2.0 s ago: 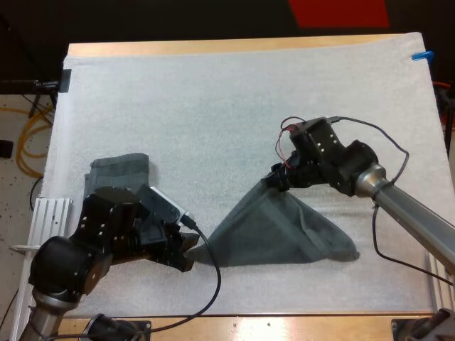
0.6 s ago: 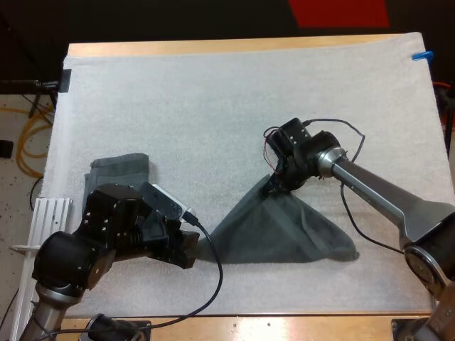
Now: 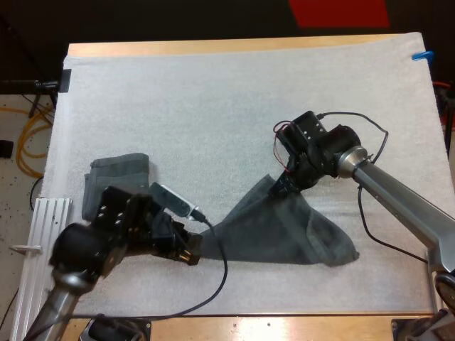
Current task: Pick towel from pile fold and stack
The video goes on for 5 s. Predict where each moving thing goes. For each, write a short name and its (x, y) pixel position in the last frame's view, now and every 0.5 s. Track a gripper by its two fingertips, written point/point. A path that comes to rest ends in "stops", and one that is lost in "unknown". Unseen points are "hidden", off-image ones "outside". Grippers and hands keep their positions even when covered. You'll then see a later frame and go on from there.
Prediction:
dark gray towel: (274, 230) (274, 230) (274, 230) (275, 228) (274, 215) (257, 195) (253, 193) (259, 201) (263, 208) stops
robot's left gripper: (185, 227)/(203, 235) (189, 230)/(207, 235) (193, 235)/(210, 239) (204, 238)/(205, 238) (204, 191)/(205, 191) (192, 172)/(192, 172) (178, 207)/(178, 207) (207, 165)/(208, 165) (218, 135)/(218, 135) (221, 131)/(223, 132) (194, 109)/(220, 119)
robot's right gripper: (292, 179)/(292, 178) (294, 181)/(294, 181) (294, 181)/(294, 181) (294, 181)/(294, 181) (302, 159)/(303, 158) (314, 145)/(314, 145) (313, 202)/(314, 201) (313, 164)/(314, 164) (309, 135)/(309, 135) (311, 131)/(313, 130) (312, 114)/(348, 94)

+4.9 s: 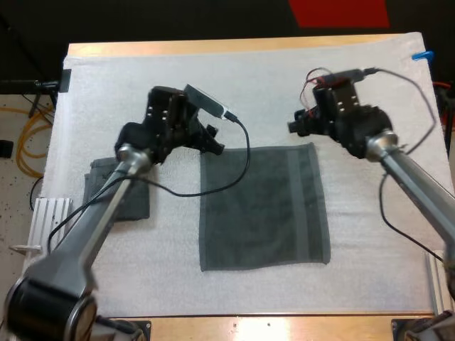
robot's left gripper: (200, 112)/(224, 122) (158, 135)/(188, 145) (128, 207)/(159, 216) (138, 238)/(166, 246) (140, 241)/(168, 248) (141, 240)/(169, 247) (141, 240)/(169, 247) (150, 238)/(177, 243) (179, 250)/(202, 249) (195, 252)/(217, 249) (206, 260)/(225, 255)
robot's right gripper: (307, 117)/(341, 99) (350, 135)/(395, 113) (377, 196)/(425, 179) (345, 246)/(382, 238) (318, 259)/(347, 258) (307, 250)/(334, 252) (303, 251)/(324, 254) (315, 257)/(318, 257) stops

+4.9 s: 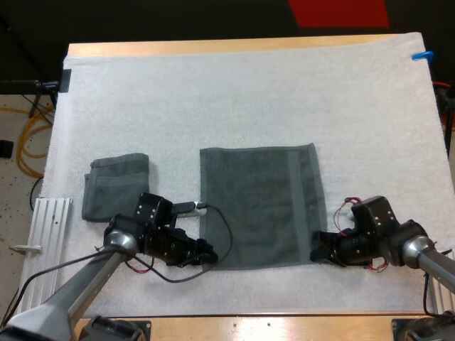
dark gray towel: (263, 207) (263, 207) (263, 210) (265, 215) (260, 196) (259, 191) (259, 189) (260, 189) stops
robot's left gripper: (203, 260)/(222, 255) (214, 263)/(233, 260) (220, 266)/(221, 266) (222, 266)/(222, 266) (216, 209)/(216, 209) (217, 195)/(217, 195) (215, 189)/(218, 188) (213, 160)/(223, 158) (179, 154)/(198, 161) (142, 199)/(173, 207) (146, 208)/(176, 213)
robot's right gripper: (316, 257)/(317, 257) (316, 257)/(317, 257) (317, 257)/(318, 257) (319, 249)/(320, 249) (299, 208)/(300, 209) (306, 187)/(307, 188) (307, 186)/(308, 187) (290, 157)/(307, 155) (304, 162)/(328, 153) (331, 183)/(375, 167) (335, 185)/(374, 176)

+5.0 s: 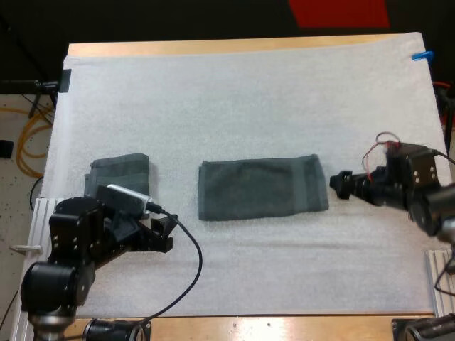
dark gray towel: (262, 188) (262, 188) (262, 188) (277, 187) (301, 185) (312, 185) (302, 186) (291, 188) (289, 189) stops
robot's left gripper: (146, 208)/(176, 213) (148, 210)/(177, 214) (148, 212)/(177, 216) (152, 217)/(180, 222) (156, 218)/(183, 223) (160, 220)/(187, 226) stops
robot's right gripper: (335, 185)/(374, 176) (326, 175)/(354, 174) (301, 176)/(325, 176) (287, 182)/(308, 182) (324, 185)/(325, 185) (361, 171)/(362, 170) (296, 184)/(297, 183) (270, 189)/(291, 185) (258, 193)/(280, 184) (245, 211)/(266, 203) (273, 206)/(299, 189)

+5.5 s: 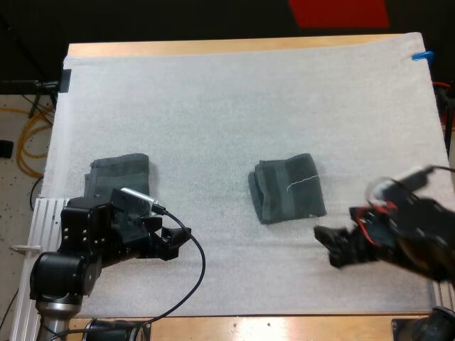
dark gray towel: (287, 189) (287, 189) (287, 189) (288, 189) (290, 189) (293, 189) (260, 171) (157, 162) (129, 167) (123, 175) (118, 183)
robot's left gripper: (164, 221)/(189, 227) (166, 201)/(195, 202) (232, 191)/(258, 186) (253, 203)/(278, 192) (272, 204)/(299, 192) (281, 206)/(306, 197) (276, 182)/(278, 182) (156, 156)/(158, 156) (120, 168)/(122, 168) (118, 177)/(120, 177) (96, 177)/(118, 178)
robot's right gripper: (315, 233)/(346, 206) (339, 235)/(375, 210) (317, 240)/(350, 217) (315, 229)/(347, 210) (314, 230)/(346, 211) (314, 230)/(346, 211) (314, 230)/(346, 211) (314, 230)/(346, 211) (315, 229)/(347, 210) (312, 232)/(344, 213) (309, 235)/(339, 215)

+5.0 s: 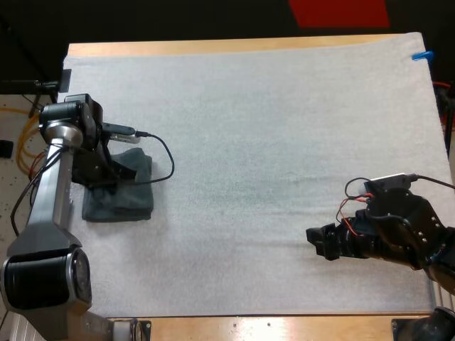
robot's left gripper: (96, 177)/(118, 178) (82, 170)/(109, 169) (112, 202)/(135, 201) (109, 161)/(132, 158) (118, 166)/(140, 162) (101, 127)/(127, 125) (136, 133)/(164, 138) (104, 142)/(134, 147) (80, 209)/(112, 211) (69, 268)/(102, 270) (78, 267)/(110, 270)
robot's right gripper: (309, 235)/(339, 215) (306, 232)/(336, 212) (305, 232)/(334, 211) (303, 230)/(332, 209) (300, 225)/(329, 204) (296, 220)/(325, 199) (334, 176)/(367, 162) (410, 177)/(452, 165) (425, 206)/outside (430, 258)/outside (425, 248)/outside

